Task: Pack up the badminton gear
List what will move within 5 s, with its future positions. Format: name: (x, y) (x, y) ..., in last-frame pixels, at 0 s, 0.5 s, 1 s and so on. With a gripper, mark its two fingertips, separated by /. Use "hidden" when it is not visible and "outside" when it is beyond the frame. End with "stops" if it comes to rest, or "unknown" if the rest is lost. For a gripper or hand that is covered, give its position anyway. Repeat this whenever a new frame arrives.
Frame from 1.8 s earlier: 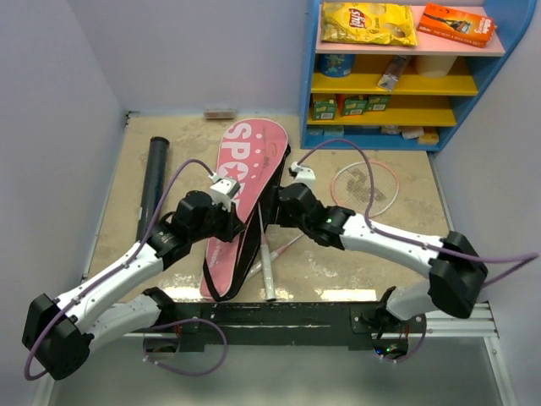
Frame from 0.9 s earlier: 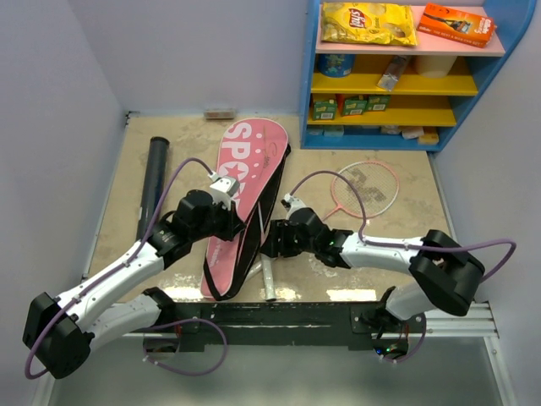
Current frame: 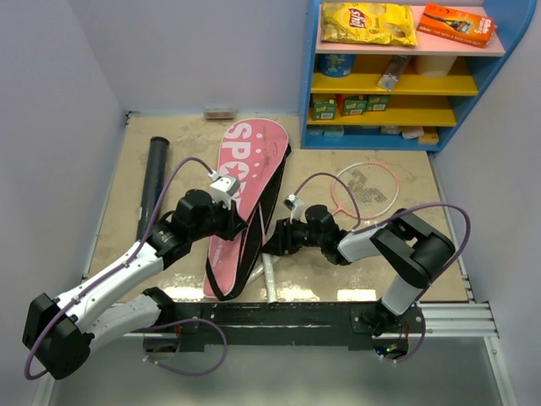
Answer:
pink racket bag: (246, 203) (223, 207) (225, 206) (236, 216) (244, 219) (251, 220) (251, 216) (244, 209) stops
pink badminton racket: (258, 212) (241, 214) (242, 210) (245, 214) hidden hidden hidden hidden hidden hidden hidden
pink badminton racket: (322, 224) (320, 222) (321, 222) (321, 222) (321, 222) (321, 222) (321, 224) (319, 227) (319, 227) (322, 233) (324, 241)
robot's left gripper: (247, 224)/(247, 224) (247, 224)/(247, 224) (249, 227)/(249, 227) (264, 241)/(264, 241) (267, 244)/(267, 244) (264, 247)/(264, 247) (257, 241)/(257, 241) (239, 230)/(239, 230) stops
robot's right gripper: (261, 250)/(269, 246) (264, 252)/(265, 252) (264, 245)/(266, 244) (260, 242)/(262, 242) (249, 254)/(252, 254) (247, 261)/(257, 263) (265, 243)/(285, 243) (296, 239)/(318, 243) (300, 232)/(320, 237) (311, 235)/(311, 235) (320, 241)/(320, 241)

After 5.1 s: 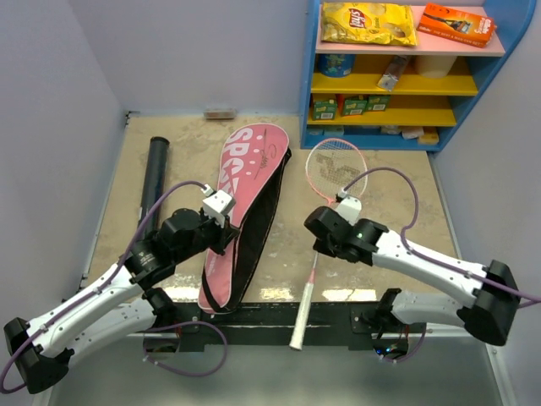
pink racket bag: (243, 211) (244, 210) (245, 210) (246, 211) (237, 213) (233, 216) (240, 224) (244, 230) stops
pink badminton racket: (325, 242) (305, 292) (288, 286) (269, 235) (255, 219) (249, 215) (257, 223) (261, 232) (263, 232) (262, 232) (257, 233)
robot's left gripper: (239, 230)/(239, 230) (242, 229)/(242, 229) (244, 228)/(244, 228) (245, 232)/(245, 232) (246, 235)/(246, 235) (251, 238)/(251, 238) (257, 245)/(257, 245) (261, 257)/(261, 257) stops
robot's right gripper: (320, 243)/(321, 243) (310, 289)/(310, 289) (289, 282)/(289, 282) (270, 231)/(270, 231) (258, 212)/(258, 212) (264, 211)/(283, 209) (275, 241)/(292, 236) (278, 270)/(289, 266) (281, 278)/(287, 276) (277, 281)/(283, 278) (276, 288)/(277, 288)

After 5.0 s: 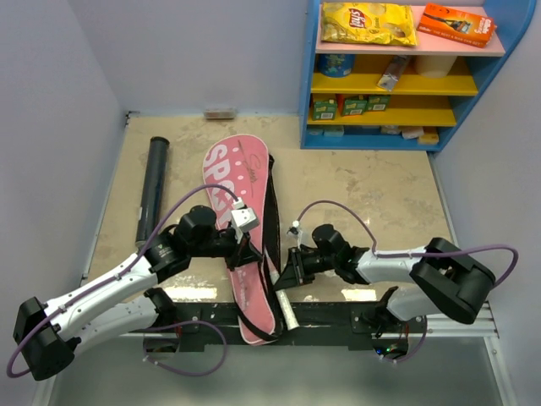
pink racket bag: (246, 231) (234, 233) (228, 235) (232, 234) (235, 234) (235, 234) (238, 236) (244, 237) (274, 238) (296, 231) (301, 217)
robot's left gripper: (262, 257)/(262, 257) (263, 259)/(263, 259) (257, 265)/(257, 265) (263, 262)/(263, 262) (266, 265)/(266, 265) (271, 270)/(271, 270) (275, 273)/(275, 273) (277, 273)/(277, 273) (276, 285)/(276, 285) (276, 274)/(276, 274) (256, 240)/(256, 240)
robot's right gripper: (275, 288)/(277, 288) (255, 286)/(258, 286) (244, 294)/(247, 294) (253, 287)/(267, 284) (267, 241)/(283, 241) (264, 202)/(280, 205) (249, 189)/(263, 191) (258, 190)/(258, 190) (304, 197)/(305, 197) (346, 218)/(347, 218) (340, 222)/(341, 223)

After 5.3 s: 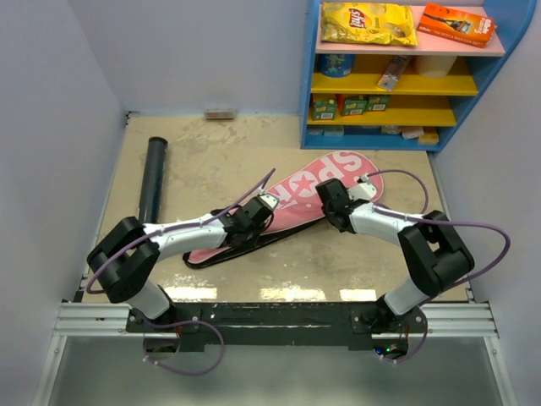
robot's left gripper: (250, 237)/(250, 237) (252, 217)/(260, 221) (270, 210)/(279, 215) (270, 206)/(274, 209) (274, 206)/(276, 207) (274, 209)/(274, 209) (275, 210)/(275, 210) (278, 207)/(278, 207) (281, 205)/(281, 205) stops
robot's right gripper: (331, 209)/(332, 210) (320, 213)/(335, 223) (355, 212)/(370, 223) (372, 212)/(380, 219) (370, 203)/(377, 210) (368, 204)/(373, 209) (370, 206)/(370, 206) (367, 211)/(367, 211) (337, 219)/(337, 219) (295, 236)/(295, 236) (319, 218)/(330, 224)

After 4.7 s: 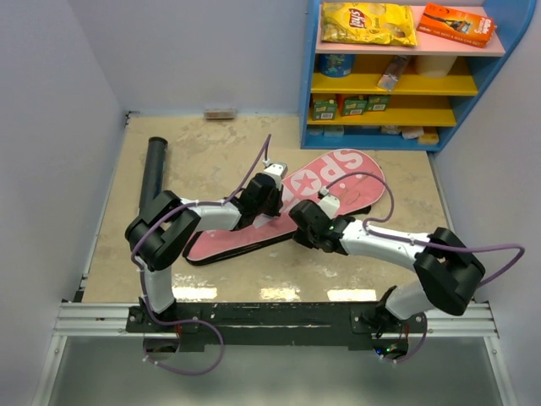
pink racket bag: (294, 202) (294, 202) (292, 202) (290, 201) (284, 197) (278, 194) (277, 193) (276, 193) (276, 193) (278, 194) (284, 198)
robot's left gripper: (282, 204)/(282, 204) (282, 205)/(282, 205) (282, 207)/(282, 207) (281, 206)/(281, 206) (265, 192)/(265, 192) (257, 188)/(257, 188) (257, 188)/(257, 188) (257, 188)/(257, 188) (257, 188)/(257, 188) (258, 189)/(258, 189) (266, 193)/(266, 193)
robot's right gripper: (297, 235)/(299, 236) (334, 214)/(346, 220) (327, 212)/(341, 211) (321, 200)/(335, 196) (322, 210)/(336, 206) (315, 218)/(328, 214) (312, 220)/(322, 216) (314, 218)/(320, 216) (315, 217)/(317, 216) (305, 220)/(305, 220) (266, 238)/(266, 238)

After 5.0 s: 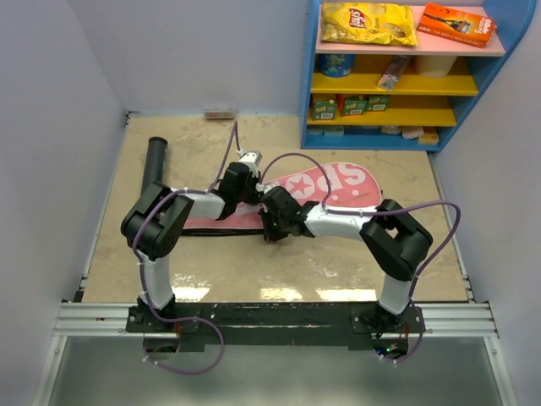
pink racket bag: (284, 198) (287, 203) (297, 202) (300, 201) (307, 200) (319, 198) (359, 202) (367, 206) (369, 215) (369, 221) (370, 224)
robot's left gripper: (266, 193)/(266, 193) (261, 196)/(266, 197) (224, 196)/(240, 200) (217, 215)/(234, 225) (230, 218)/(238, 224) (248, 218)/(251, 221) (292, 231)/(294, 233) (302, 237)/(304, 239) (305, 247)/(306, 248) (308, 252)/(308, 252) (311, 255)/(311, 255)
robot's right gripper: (265, 238)/(265, 238) (268, 242)/(268, 242) (300, 238)/(301, 238) (306, 233)/(306, 233) (310, 232)/(310, 232) (319, 231)/(319, 231) (322, 237)/(322, 237) (295, 255)/(295, 255) (284, 271)/(284, 271) (278, 278)/(278, 278) (272, 290)/(272, 290)

